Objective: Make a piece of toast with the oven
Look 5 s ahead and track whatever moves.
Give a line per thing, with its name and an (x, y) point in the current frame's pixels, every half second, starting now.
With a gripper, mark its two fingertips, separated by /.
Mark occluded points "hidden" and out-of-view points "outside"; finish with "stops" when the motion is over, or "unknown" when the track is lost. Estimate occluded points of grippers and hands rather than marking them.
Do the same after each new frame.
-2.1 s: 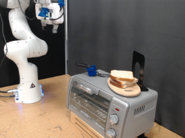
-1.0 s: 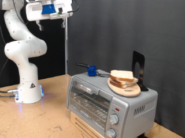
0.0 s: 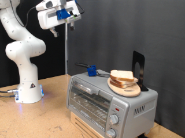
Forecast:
glass toaster oven door with grey handle: (88, 103) (88, 103) (88, 103) (88, 103) (88, 103) (88, 103) (88, 103) (88, 103) (87, 104) (86, 105) (84, 107)
gripper: (59, 36)/(70, 31) (64, 45)/(76, 39) (67, 47)/(78, 40) (69, 56)/(79, 48) (63, 67)/(74, 58) (62, 68)/(73, 59) (66, 78)/(77, 70) (70, 86)/(81, 79) (69, 91)/(80, 83) (66, 91)/(78, 84) (58, 94)/(71, 87)

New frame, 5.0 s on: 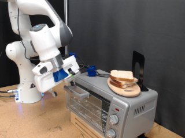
glass toaster oven door with grey handle: (84, 107) (82, 110) (79, 114) (77, 116) (75, 120) (73, 123) (72, 126) (70, 128) stops
gripper: (58, 94)/(71, 87) (50, 99)/(64, 92) (46, 108)/(60, 101) (42, 112)/(57, 103) (36, 113)/(51, 106) (30, 126)/(46, 119) (27, 134)/(43, 127) outside/(41, 134) outside/(36, 133) (17, 132)/(32, 123) (28, 119)/(41, 107)

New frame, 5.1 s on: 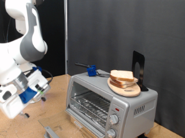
gripper: (30, 115)/(43, 103) (37, 95)/(48, 81) (47, 84)/(56, 69) (58, 70)/(65, 58) (63, 64)/(68, 55) (75, 51)/(76, 44) (81, 39)/(83, 35) (84, 35)/(86, 31) (86, 37)/(88, 34) (87, 42)/(90, 39) (86, 53)/(88, 49)

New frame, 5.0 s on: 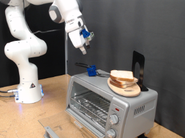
gripper: (86, 53)/(88, 49) (85, 60)/(88, 57) (89, 66)/(91, 62) (90, 69)/(93, 65) (91, 71)/(94, 68) (92, 72)/(94, 69) (92, 72)/(94, 69) (92, 72)/(94, 70) (92, 72)/(93, 70) (91, 74)/(93, 70) (93, 72)/(95, 66)

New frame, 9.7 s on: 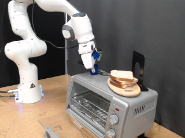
spatula with black handle and blue grip block: (95, 69) (95, 66) (95, 60) (93, 55) (84, 56) (79, 59) (75, 63) (74, 66) (73, 67) (78, 69) (83, 69)
gripper: (94, 71)/(95, 68) (94, 68)/(95, 65) (92, 60)/(93, 57) (93, 55)/(94, 52) (79, 58)/(81, 55) (74, 60)/(77, 57) (70, 64)/(74, 61) (69, 68)/(73, 64) (68, 69)/(72, 65) (74, 70)/(78, 67) (79, 71)/(83, 67)

